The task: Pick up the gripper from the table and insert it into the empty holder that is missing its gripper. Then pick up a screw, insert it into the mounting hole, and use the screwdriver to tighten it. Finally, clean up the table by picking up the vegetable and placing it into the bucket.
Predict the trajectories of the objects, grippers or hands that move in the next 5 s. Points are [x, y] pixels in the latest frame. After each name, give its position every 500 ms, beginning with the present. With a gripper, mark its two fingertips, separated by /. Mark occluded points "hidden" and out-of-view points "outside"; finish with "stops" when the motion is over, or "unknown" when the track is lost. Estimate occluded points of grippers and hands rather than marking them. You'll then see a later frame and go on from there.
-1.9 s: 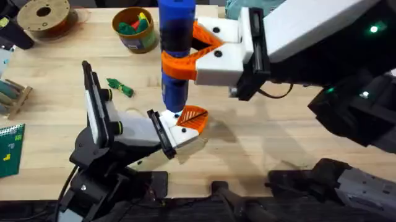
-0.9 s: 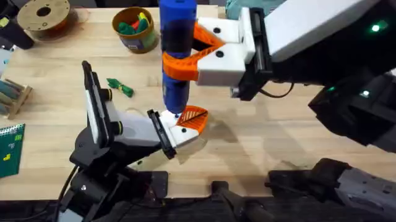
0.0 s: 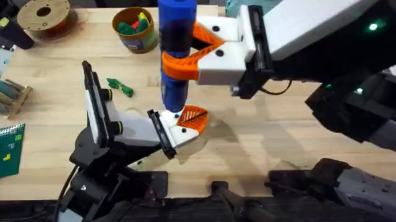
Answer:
blue electric screwdriver: [176, 53] [183, 52] [179, 54] [177, 55] [175, 55] [173, 57] [175, 32] [184, 30] [240, 28] [263, 61] [264, 59]
small black screw: [176, 115] [176, 115] [176, 115] [176, 115] [176, 115] [176, 115] [176, 115] [176, 115] [176, 115] [176, 115] [171, 105]
left gripper: [207, 110]/[208, 113] [207, 110]/[208, 113] [207, 110]/[208, 113] [207, 110]/[208, 113] [207, 110]/[208, 113] [207, 110]/[208, 113] [207, 110]/[208, 113] [207, 110]/[208, 113] [207, 110]/[208, 113] [207, 110]/[208, 113] [202, 102]/[213, 122]
right gripper: [163, 60]/[172, 33] [170, 58]/[180, 31] [166, 62]/[175, 34] [165, 63]/[173, 36] [163, 63]/[171, 36] [162, 66]/[169, 38] [165, 21]/[175, 8] [171, 23]/[180, 0] [229, 41]/[243, 30] [255, 69]/[259, 55] [254, 69]/[259, 53]

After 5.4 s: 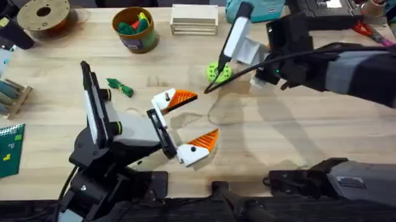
green toy vegetable: [120, 88] hidden hidden hidden [120, 88] [120, 89] [120, 82] [122, 41] [124, 10] [127, 15] [131, 21]
left gripper: [197, 96]/[218, 129] [160, 76]/[194, 92] [154, 68]/[185, 74] [135, 79]/[165, 75] [111, 94]/[141, 80] [110, 96]/[128, 83] [113, 86]/[120, 77] [115, 42]/[123, 35] [115, 7]/[125, 2] [107, 4]/[126, 1] [98, 2]/[126, 0]
right gripper: [254, 68]/[260, 52] [248, 67]/[257, 52] [233, 70]/[253, 51] [229, 76]/[251, 56] [229, 82]/[250, 63] [229, 82]/[249, 64] [229, 81]/[249, 64] [229, 80]/[249, 64] [229, 80]/[249, 64] [229, 77]/[250, 62] [228, 75]/[250, 61]

